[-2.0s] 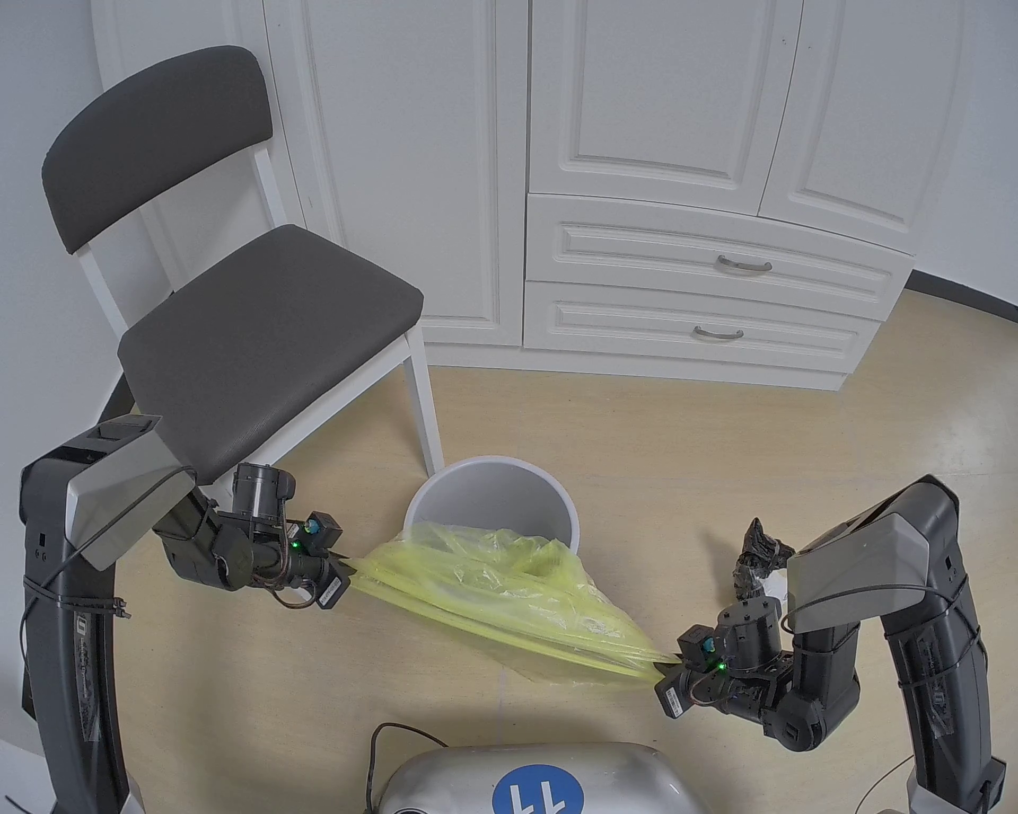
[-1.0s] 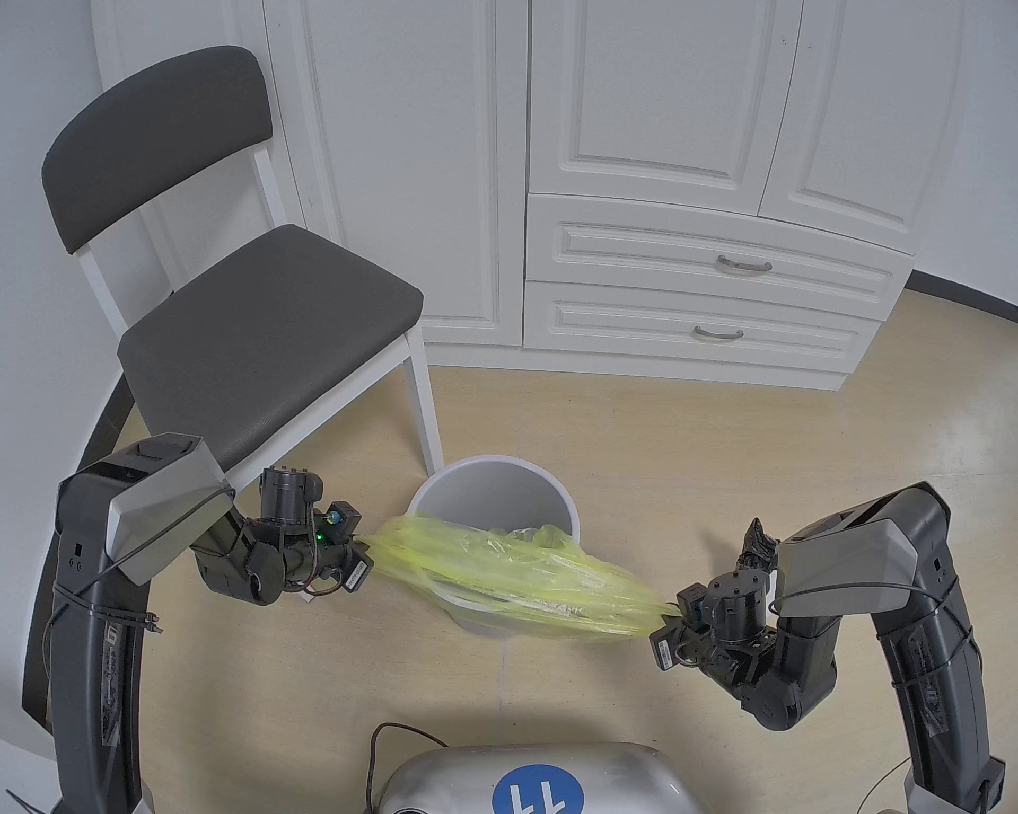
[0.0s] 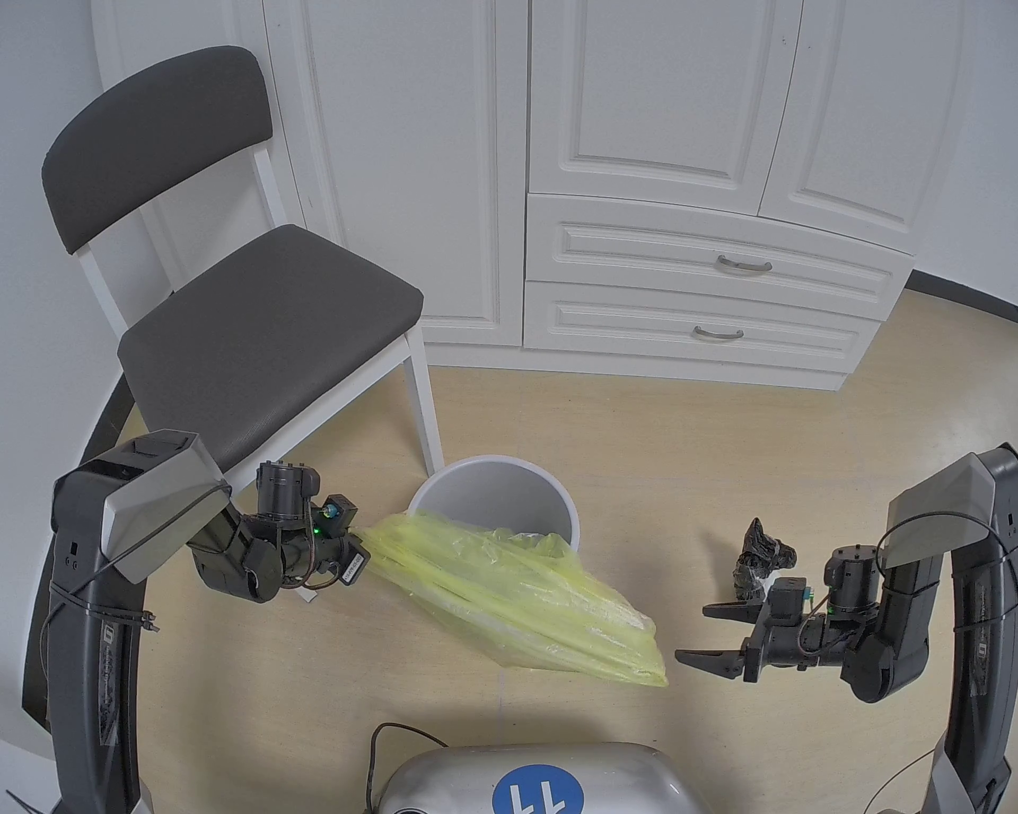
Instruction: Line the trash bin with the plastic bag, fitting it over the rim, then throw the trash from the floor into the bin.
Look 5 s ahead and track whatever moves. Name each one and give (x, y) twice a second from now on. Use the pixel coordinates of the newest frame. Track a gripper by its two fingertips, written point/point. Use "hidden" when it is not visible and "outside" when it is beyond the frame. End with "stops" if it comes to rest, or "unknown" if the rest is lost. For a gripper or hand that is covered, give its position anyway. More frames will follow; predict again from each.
yellow plastic bag: (515, 596) (507, 596) (506, 582) (491, 572) (491, 568) (491, 566) (491, 563) (496, 548) (496, 545) (501, 533) (502, 531)
robot's left gripper: (357, 532)/(360, 534) (357, 530)/(360, 533) (384, 496)/(387, 498) (405, 470)/(408, 472) (409, 462)/(412, 464) (408, 462)/(411, 464) (407, 466)/(411, 468) (364, 473)/(420, 499) (357, 471)/(411, 504) (369, 466)/(425, 501) (388, 459)/(449, 490)
robot's right gripper: (678, 659)/(705, 617) (686, 636)/(719, 595) (621, 584)/(691, 550) (485, 571)/(559, 521) (466, 604)/(528, 551) (495, 584)/(552, 542) (524, 530)/(528, 528) (522, 472)/(525, 470) (525, 473)/(529, 471) (547, 437)/(550, 435) (483, 445)/(550, 415)

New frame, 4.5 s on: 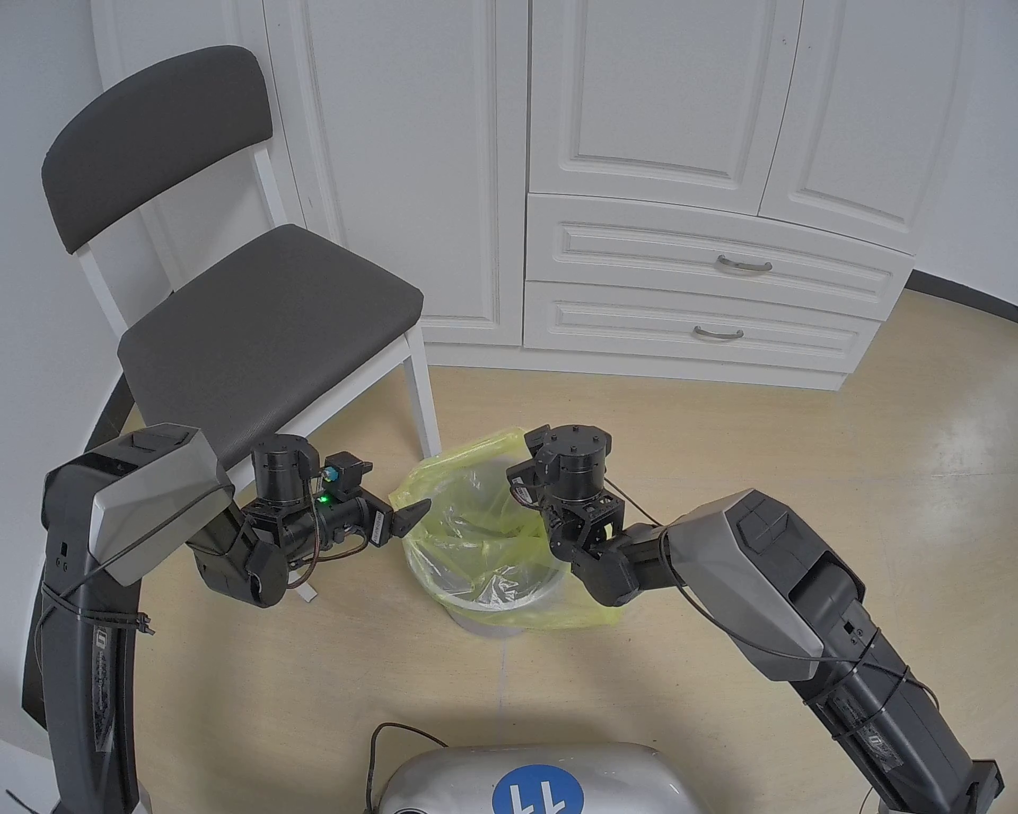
yellow plastic bag: (501, 533) (502, 531) (499, 528) (495, 525) (494, 521) (498, 517) (498, 521) (491, 526) (483, 532) (479, 536) (478, 538)
light gray trash bin: (491, 544) (491, 544) (491, 544) (491, 544) (491, 544) (491, 544) (489, 545) (483, 547) (476, 550) stops
robot's left gripper: (369, 466)/(425, 501) (388, 459)/(449, 490) (381, 441)/(445, 464) (370, 423)/(435, 440) (360, 416)/(424, 431) (360, 414)/(425, 428) (359, 412)/(422, 421) (350, 431)/(411, 439) (338, 427)/(399, 434) (331, 438)/(392, 448) (328, 442)/(388, 452)
robot's right gripper: (547, 437)/(550, 435) (483, 445)/(550, 415) (484, 552)/(547, 502) (546, 536)/(610, 492) (568, 491)/(632, 461) (571, 453)/(636, 434) (582, 458)/(646, 448) (570, 477)/(634, 465) (560, 466)/(626, 454) (546, 458)/(611, 444) (565, 485)/(628, 474)

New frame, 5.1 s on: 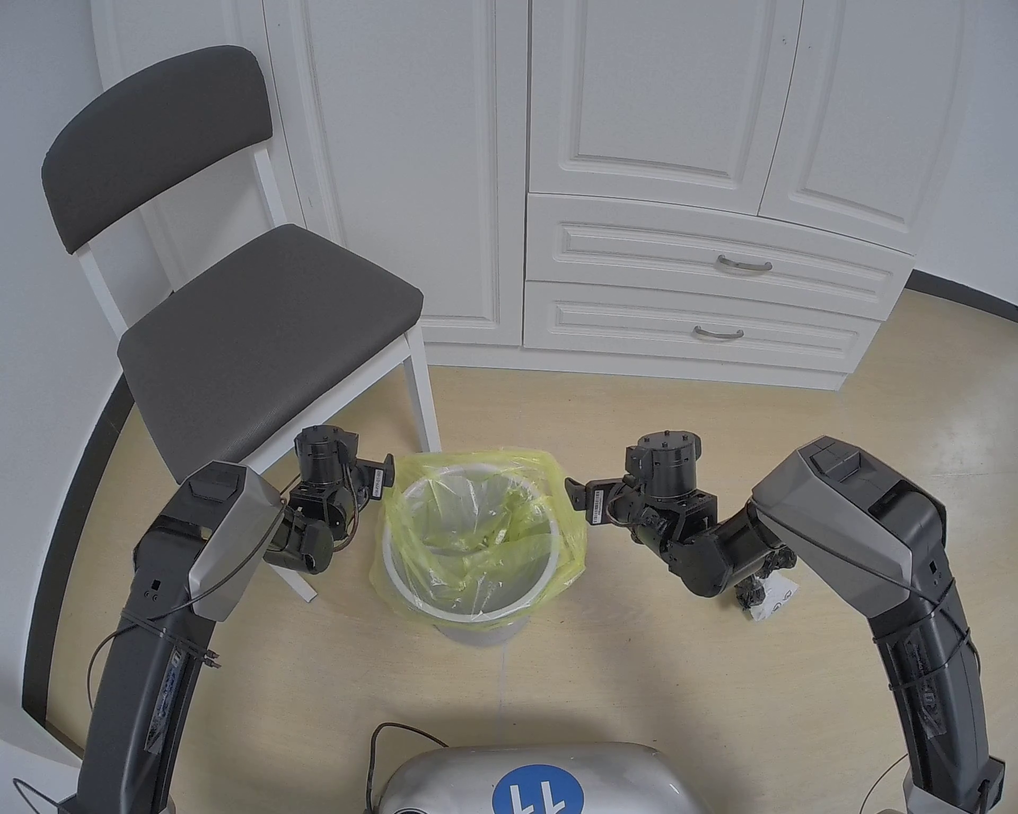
yellow plastic bag: (477, 539) (472, 544) (472, 548) (471, 554) (472, 561) stops
robot's left gripper: (327, 445)/(386, 456) (314, 461)/(372, 476) (316, 461)/(374, 477) (310, 472)/(366, 495) (313, 505)/(367, 530) (307, 501)/(361, 527) (293, 483)/(349, 510) (329, 461)/(391, 493) (313, 459)/(373, 487) (295, 471)/(352, 495) (310, 504)/(366, 529)
robot's right gripper: (571, 481)/(636, 475) (572, 503)/(638, 498) (569, 532)/(632, 526) (581, 533)/(643, 527) (579, 546)/(641, 537) (591, 553)/(654, 543) (604, 543)/(672, 538) (605, 563)/(676, 557) stops

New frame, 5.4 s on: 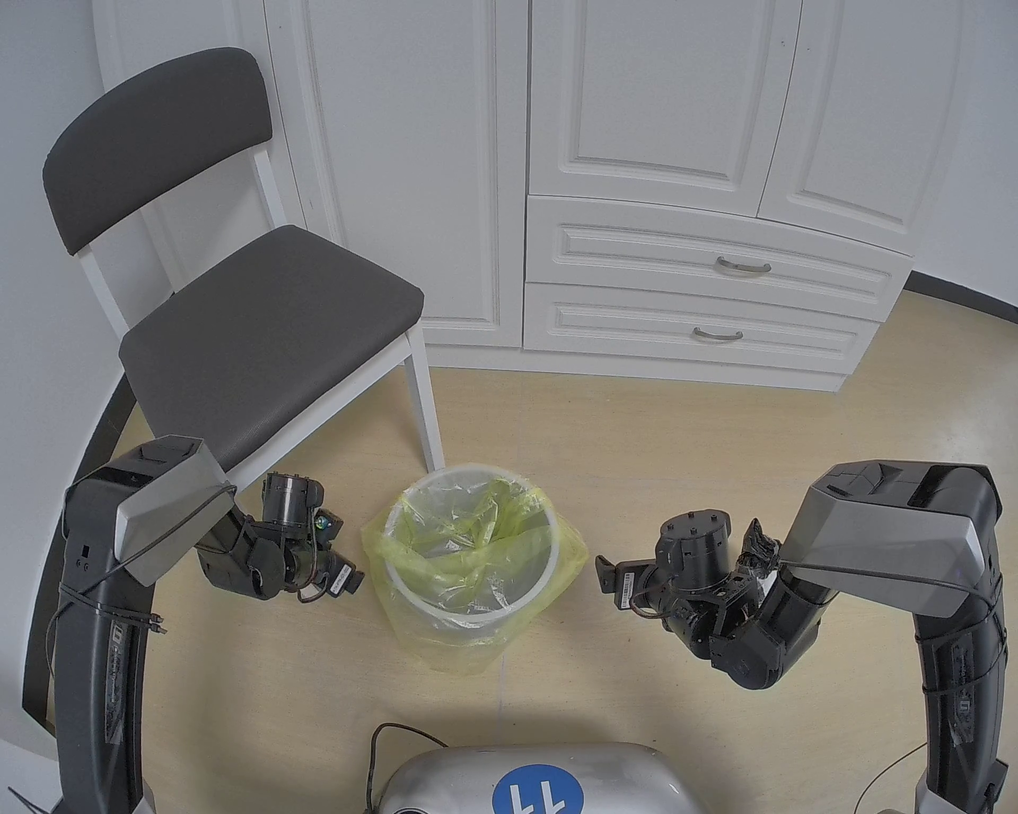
robot's left gripper: (307, 535)/(359, 571) (308, 539)/(357, 589) (373, 483)/(439, 521) (420, 483)/(479, 521) (421, 506)/(472, 552) (415, 528)/(467, 581) (421, 566)/(473, 625) (382, 509)/(443, 563) (340, 474)/(402, 520) (330, 479)/(390, 523) (336, 488)/(395, 532)
robot's right gripper: (603, 559)/(675, 553) (603, 556)/(675, 550) (600, 550)/(672, 545) (598, 548)/(670, 542) (599, 552)/(670, 546) (598, 548)/(671, 542) (590, 550)/(663, 544) (534, 536)/(608, 528) (503, 527)/(576, 512) (531, 571)/(599, 546) (553, 594)/(622, 562)

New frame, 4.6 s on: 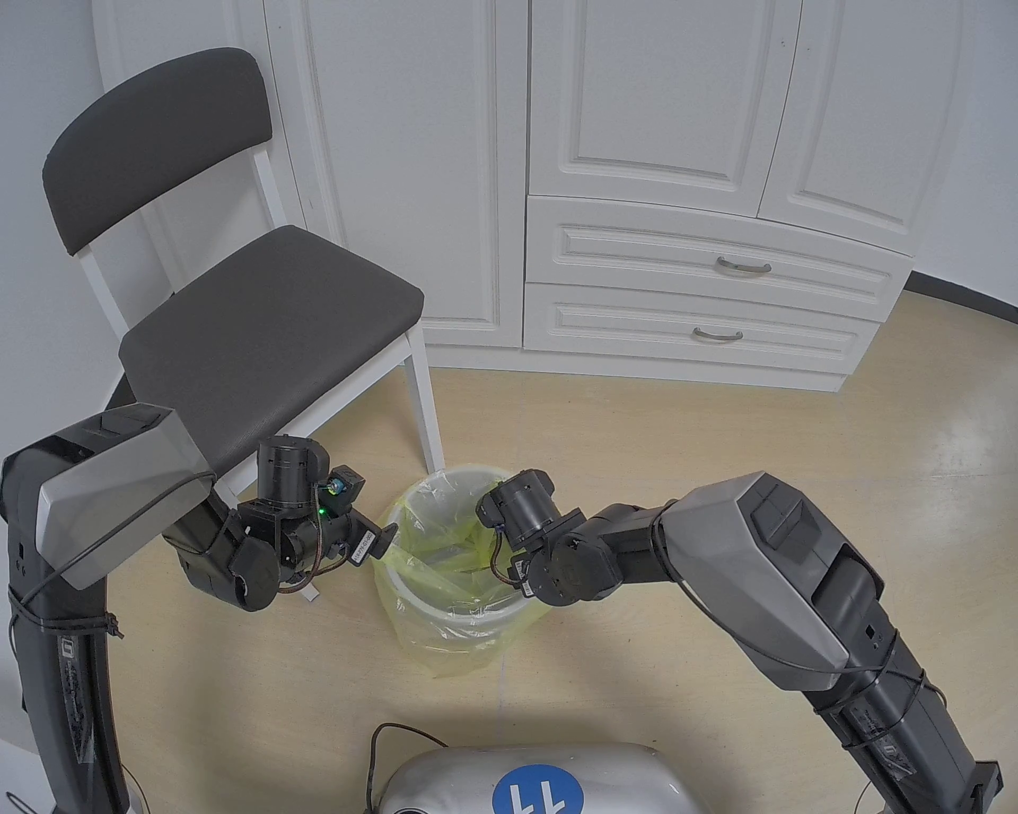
robot's left gripper: (331, 480)/(391, 524) (339, 490)/(398, 535) (368, 501)/(427, 545) (391, 504)/(452, 545) (388, 537)/(445, 583) (367, 551)/(417, 609) (353, 526)/(406, 582) (354, 521)/(407, 578) (352, 515)/(406, 572) (354, 507)/(408, 562) (359, 512)/(415, 563)
robot's right gripper: (532, 567)/(600, 541) (558, 603)/(627, 569) (546, 628)/(617, 593) (521, 642)/(591, 609) (522, 647)/(592, 613) (523, 642)/(593, 607) (493, 568)/(569, 540) (508, 599)/(574, 569) (471, 624)/(539, 591) (466, 614)/(536, 585) (478, 599)/(550, 573)

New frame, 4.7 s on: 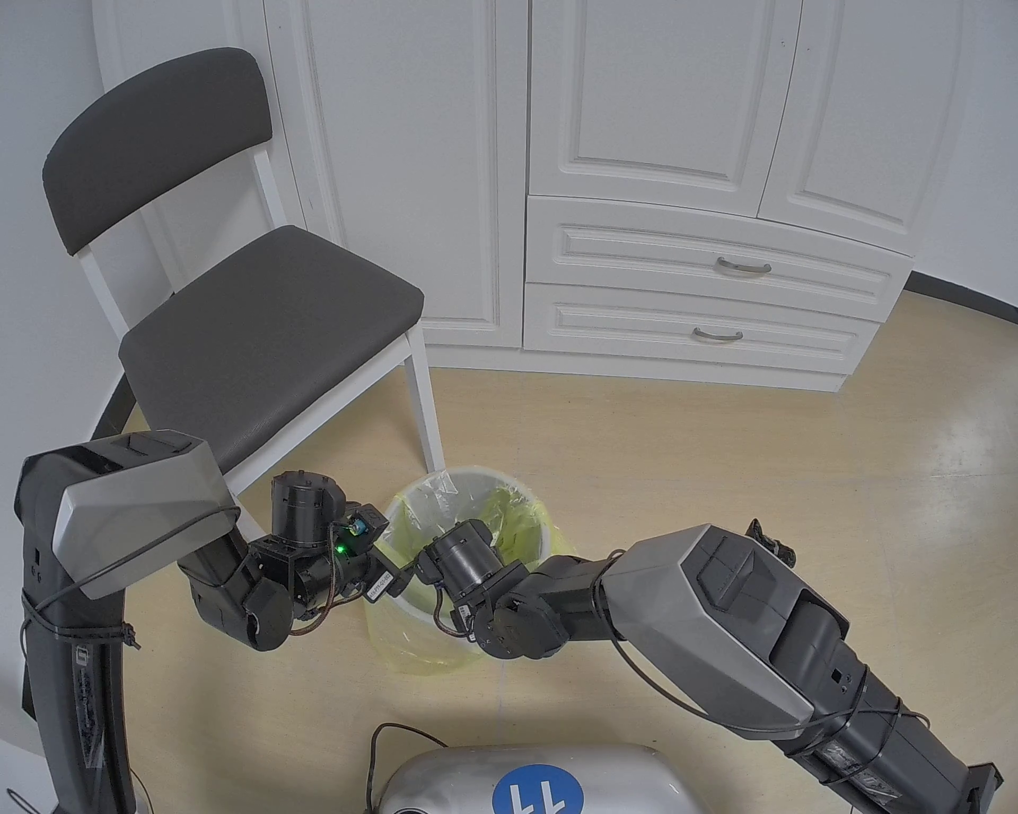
robot's left gripper: (357, 507)/(413, 560) (360, 513)/(415, 565) (362, 514)/(418, 564) (358, 509)/(414, 559) (355, 500)/(413, 549) (351, 497)/(409, 546) (355, 500)/(413, 548) (361, 509)/(423, 549) (371, 537)/(442, 554) (361, 518)/(432, 527) (339, 532)/(409, 547)
robot's right gripper: (473, 607)/(544, 581) (482, 605)/(556, 577) (457, 577)/(533, 551) (474, 568)/(539, 538) (464, 585)/(528, 555) (428, 588)/(495, 558) (400, 604)/(470, 573) (444, 626)/(522, 601) (532, 606)/(617, 599) (577, 598)/(659, 597) (579, 599)/(661, 598)

